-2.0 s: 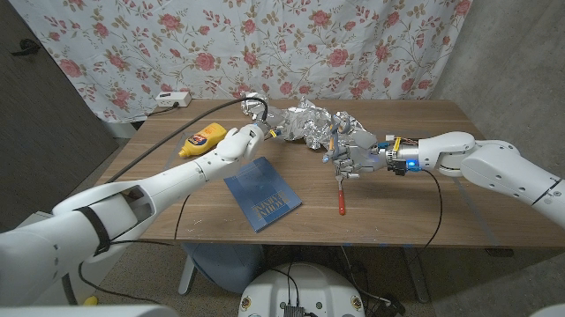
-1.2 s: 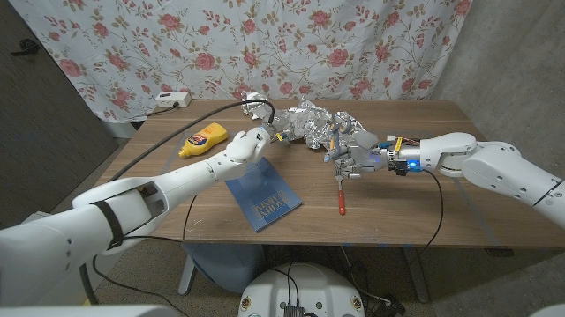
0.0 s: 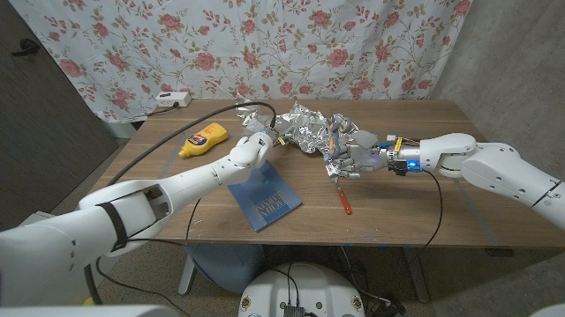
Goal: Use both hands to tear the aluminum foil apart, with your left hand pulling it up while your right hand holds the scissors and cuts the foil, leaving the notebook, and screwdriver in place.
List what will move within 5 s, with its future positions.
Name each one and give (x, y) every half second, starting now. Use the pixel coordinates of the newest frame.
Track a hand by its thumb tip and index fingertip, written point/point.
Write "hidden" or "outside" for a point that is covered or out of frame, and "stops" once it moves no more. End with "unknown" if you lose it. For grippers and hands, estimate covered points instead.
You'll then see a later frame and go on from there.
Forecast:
crumpled aluminum foil: (307, 129) (312, 126) (317, 123) (321, 120) (328, 116) (333, 116) stops
blue and orange scissors: (335, 138) (334, 140) (334, 142) (332, 146) stops
left robot hand: (295, 128)/(292, 121) (299, 126)/(295, 119) (303, 125)/(299, 117) (306, 124)/(301, 116) (308, 123)/(304, 114) stops
right robot hand: (333, 134)/(326, 158) (333, 133)/(325, 161) (333, 133)/(323, 163) (330, 135)/(321, 166) (328, 139)/(319, 170) (329, 140)/(319, 172) (331, 138)/(321, 171) (331, 139)/(322, 173) (332, 141)/(323, 175) stops

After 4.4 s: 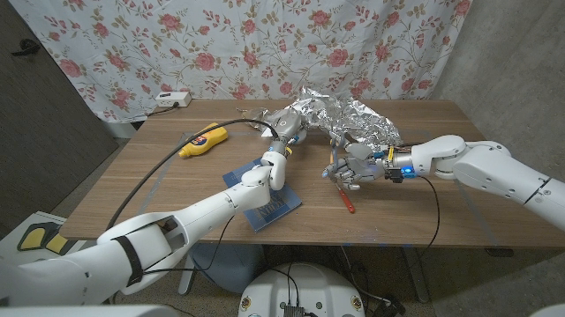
crumpled aluminum foil: (335, 117) (335, 116) (335, 116) (333, 119) (335, 113) (338, 104) (329, 87) (311, 82) (295, 90) (293, 97) (294, 98)
right robot hand: (333, 142)/(324, 175) (331, 143)/(323, 177) (331, 143)/(324, 177) (332, 143)/(326, 177) (331, 142)/(327, 177) (327, 142)/(327, 176) (324, 147)/(328, 174) (326, 160)/(330, 174) (327, 165)/(331, 175) (325, 160)/(330, 175) (324, 153)/(331, 176)

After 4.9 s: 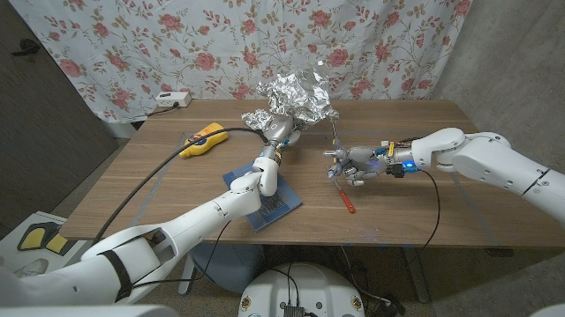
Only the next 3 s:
crumpled aluminum foil: (295, 99) (289, 97) (284, 96) (278, 95) stops
left robot hand: (302, 122)/(298, 115) (298, 122)/(293, 114) (293, 121)/(288, 112) (289, 120)/(283, 111) stops

